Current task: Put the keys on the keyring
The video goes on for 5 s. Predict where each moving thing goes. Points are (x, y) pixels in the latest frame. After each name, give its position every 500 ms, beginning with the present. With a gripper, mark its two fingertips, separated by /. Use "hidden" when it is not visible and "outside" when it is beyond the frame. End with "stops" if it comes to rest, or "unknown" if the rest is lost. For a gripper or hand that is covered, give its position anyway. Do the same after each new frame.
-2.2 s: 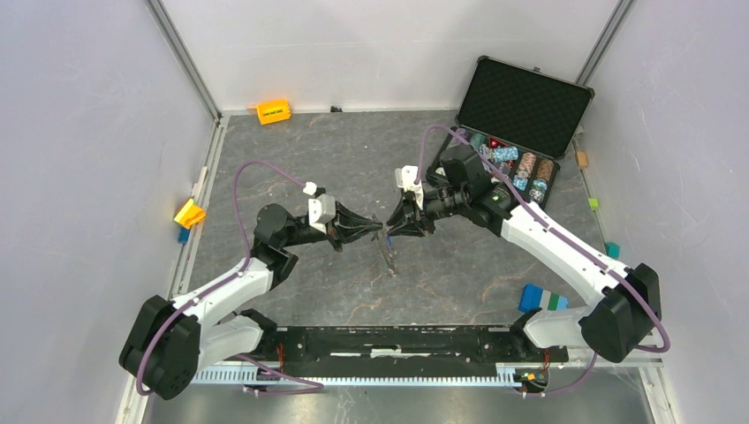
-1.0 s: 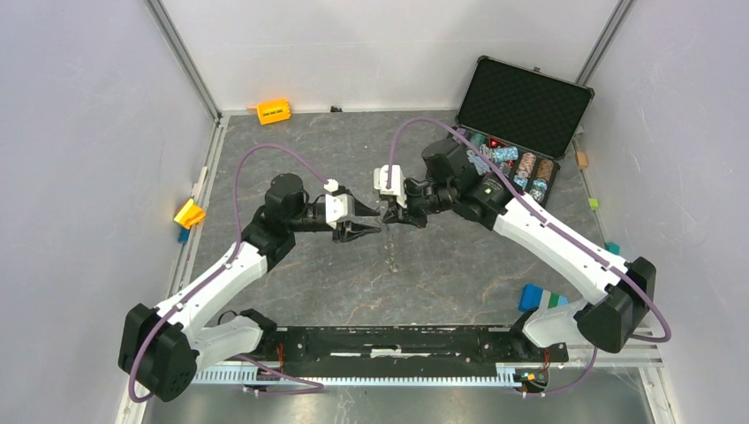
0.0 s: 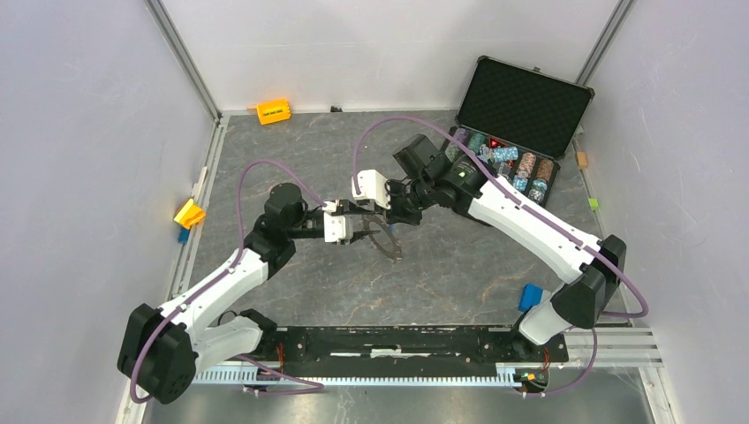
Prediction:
large metal keyring disc: (384, 239) (387, 245) (388, 246) (385, 243) (385, 247) (382, 253) (379, 255) (378, 255) (380, 254) stops
robot's left gripper: (379, 214)/(380, 230) (383, 218)/(383, 226) (384, 223)/(384, 223) stops
robot's right gripper: (387, 220)/(387, 220) (386, 222)/(386, 222) (387, 223)/(387, 223) (387, 222)/(387, 222) (388, 223)/(388, 223) (387, 225)/(387, 224) (392, 228)/(392, 213) (392, 238)/(392, 218) (385, 226)/(385, 221) stops

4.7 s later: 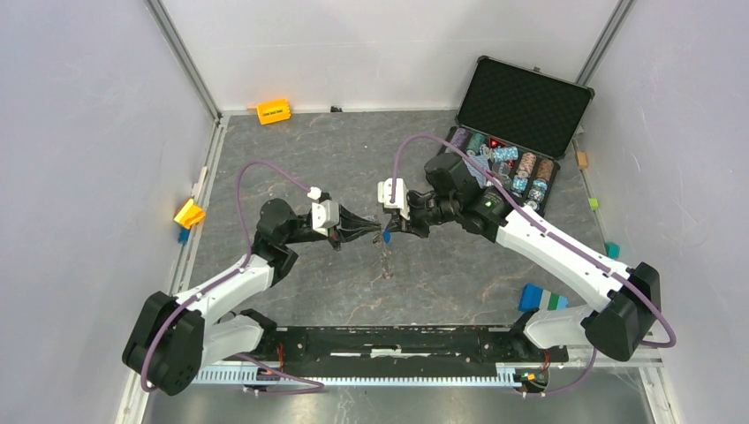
key with blue tag: (386, 235) (386, 235) (385, 235) (385, 236) (385, 237) (387, 234) (393, 233) (394, 229) (419, 251) (442, 272) (442, 272)
robot's left gripper: (381, 226)/(381, 226) (382, 225)/(382, 225) (382, 223)/(382, 223) (382, 223)/(382, 223) (382, 223)/(382, 223) (383, 224)/(383, 224) (380, 210)/(382, 231) (378, 215)/(378, 234) (379, 217)/(380, 227) (369, 220)/(372, 239) (364, 215)/(371, 241)
robot's right gripper: (387, 228)/(387, 228) (388, 229)/(388, 229) (388, 229)/(388, 229) (387, 231)/(387, 228) (385, 229)/(385, 222) (385, 227)/(385, 227) (390, 221)/(390, 221) (386, 216)/(386, 216) (385, 217)/(385, 217) (424, 232)/(426, 223) (421, 237)/(425, 222)

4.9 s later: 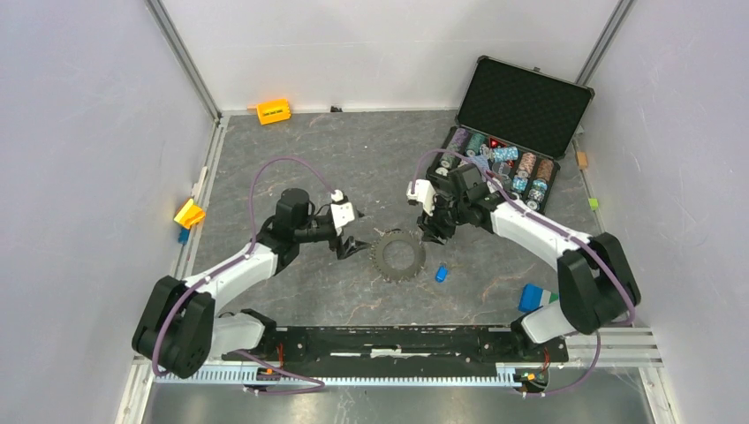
robot's left gripper: (364, 216)/(371, 244) (378, 208)/(387, 221) (385, 221)/(397, 232) (386, 223)/(393, 229) (379, 224)/(390, 235) (403, 224)/(409, 235) (407, 233)/(409, 237) (407, 234)/(407, 234) (399, 232)/(399, 232) (389, 241)/(389, 241) (388, 236)/(388, 236)
robot's right gripper: (422, 238)/(426, 223) (420, 231)/(424, 217) (427, 231)/(432, 215) (428, 231)/(433, 216) (429, 232)/(434, 216) (436, 225)/(443, 209) (440, 226)/(446, 210) (439, 228)/(445, 212) (425, 224)/(429, 206) (398, 240)/(396, 222) (393, 244)/(391, 231)

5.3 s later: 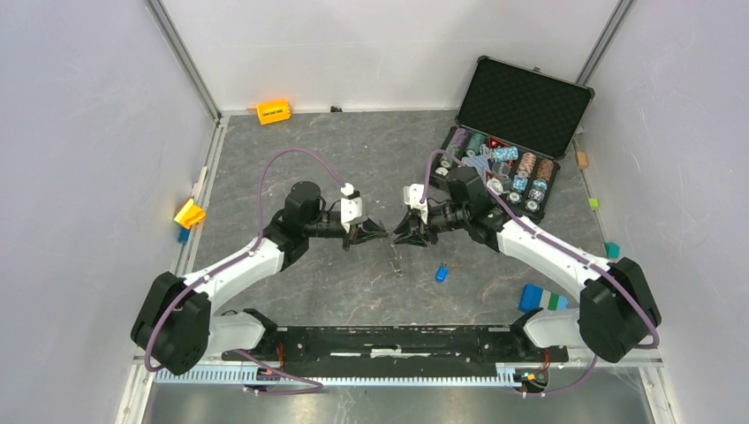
large metal keyring disc: (394, 254) (386, 254) (381, 248) (391, 247) (396, 247) (391, 250) (392, 255) (392, 255) (391, 255) (389, 255) (392, 247)
robot's left gripper: (388, 234)/(388, 234) (392, 232)/(392, 232) (392, 231)/(392, 231) (391, 218)/(392, 229) (391, 224)/(391, 229) (393, 227)/(393, 230) (394, 229)/(394, 229) (394, 231)/(394, 231) (395, 228)/(395, 230) stops
robot's right gripper: (394, 241)/(393, 233) (392, 236)/(392, 230) (394, 232)/(394, 232) (396, 227)/(396, 227) stops

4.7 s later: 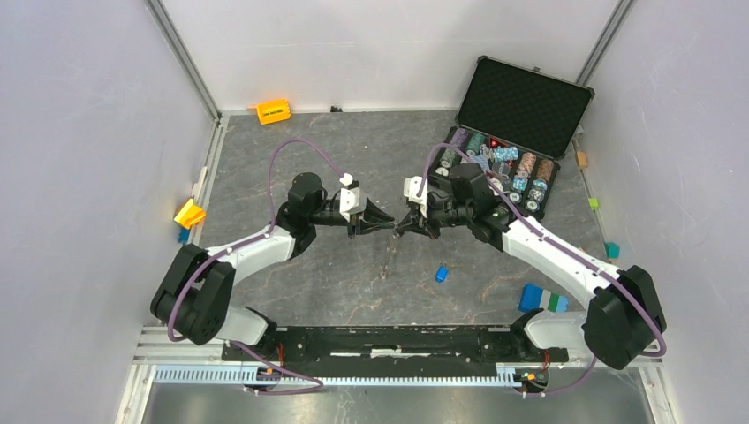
large metal keyring disc: (389, 255) (390, 248) (394, 248) (394, 249) (393, 250) (393, 251) (404, 237) (435, 218) (466, 209) (487, 205) (491, 204)
robot's left gripper: (394, 220)/(394, 224) (395, 224)/(395, 224) (394, 226)/(394, 226) (395, 224)/(395, 224) (395, 224)/(395, 224) (396, 223)/(396, 223) (389, 207)/(390, 227) (386, 220)/(388, 244) (425, 250)/(419, 262) (440, 260)/(433, 273) (446, 254)/(442, 268)
robot's right gripper: (398, 227)/(398, 227) (398, 227)/(398, 227) (398, 226)/(399, 224) (397, 224)/(397, 224) (397, 225)/(397, 224) (397, 225)/(397, 225) (405, 216)/(405, 216) (449, 189)/(449, 189) (483, 182)/(483, 182) (501, 183)/(501, 183) (498, 186)/(498, 186)

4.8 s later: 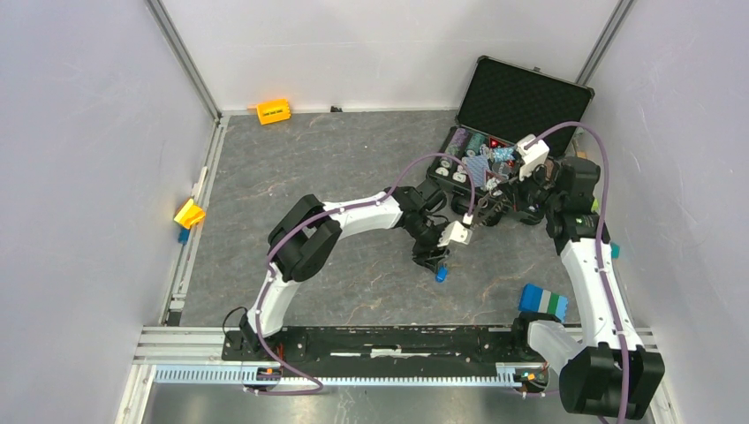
large metal keyring disc: (490, 204) (491, 205) (492, 205) (493, 206) (470, 219) (439, 237) (413, 251) (407, 253) stops
key with blue tag: (442, 272) (442, 272) (443, 272) (443, 274) (429, 271) (407, 254) (398, 244) (402, 239) stops
robot's left gripper: (443, 259)/(438, 272) (446, 259)/(443, 267) (445, 263)/(444, 266) (444, 266)/(444, 266) (431, 266)/(431, 266) (402, 249)/(402, 249) (397, 241)/(397, 241) (400, 235)/(400, 235) (402, 230)/(402, 230) stops
robot's right gripper: (500, 184)/(500, 184) (498, 187)/(498, 187) (496, 190)/(496, 190) (495, 191)/(495, 191) (486, 199)/(486, 199) (443, 220)/(443, 220) (415, 229)/(415, 229) (408, 228)/(408, 228) stops

